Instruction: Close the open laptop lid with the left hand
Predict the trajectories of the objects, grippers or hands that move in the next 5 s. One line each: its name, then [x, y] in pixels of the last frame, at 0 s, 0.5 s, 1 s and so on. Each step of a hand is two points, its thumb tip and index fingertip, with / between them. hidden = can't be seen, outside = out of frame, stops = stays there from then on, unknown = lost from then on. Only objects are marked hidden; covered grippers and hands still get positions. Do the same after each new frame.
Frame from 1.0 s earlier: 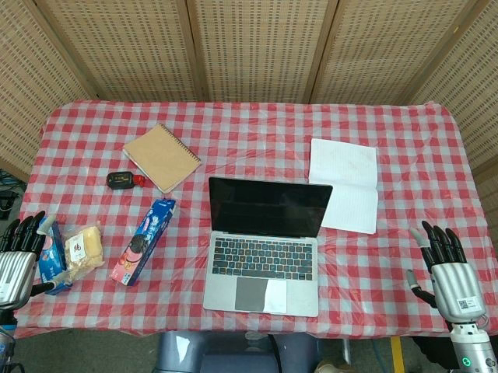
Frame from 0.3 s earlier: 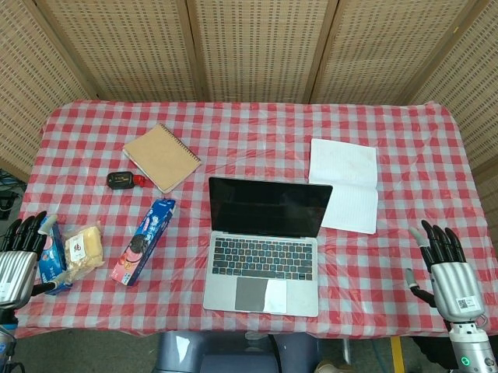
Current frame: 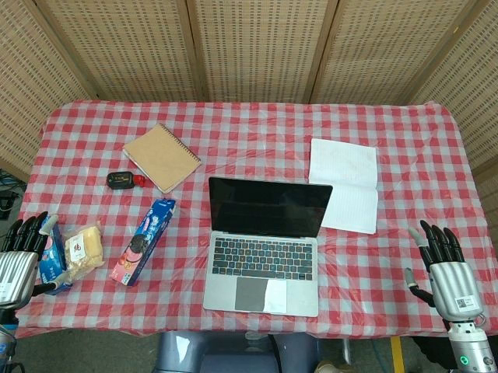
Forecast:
silver laptop: [265, 246] [265, 246] [265, 246] [265, 246] [265, 246] [265, 246] [265, 246] [265, 246] [265, 249] [265, 254] [263, 267]
left robot hand: [68, 274]/[57, 216] [68, 275]/[58, 216] [79, 253]/[78, 195] [104, 201]/[131, 163] [157, 182]/[188, 153] [205, 168]/[235, 144] [245, 172]/[270, 151] [257, 178]/[276, 169] [266, 183]/[278, 183] [268, 192]/[278, 196] [268, 213]/[279, 221]
right robot hand: [408, 270]/[409, 228] [407, 270]/[409, 229] [411, 266]/[412, 227] [415, 263]/[417, 225] [418, 262]/[421, 223] [422, 261]/[425, 222] [426, 259]/[432, 221] [429, 259]/[435, 220] stops

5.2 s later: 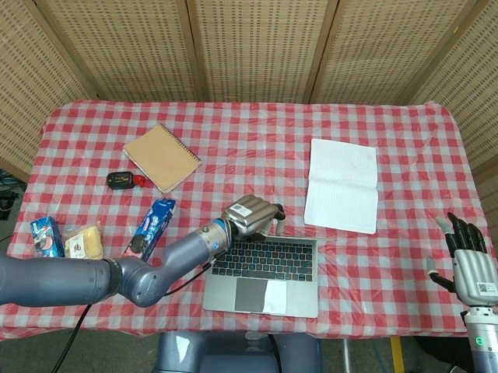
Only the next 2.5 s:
left robot hand: [268, 225]/[279, 234] [261, 258]/[270, 268] [252, 267]/[260, 280] [252, 280]/[258, 293] [243, 288]/[249, 299] [241, 280]/[253, 289]

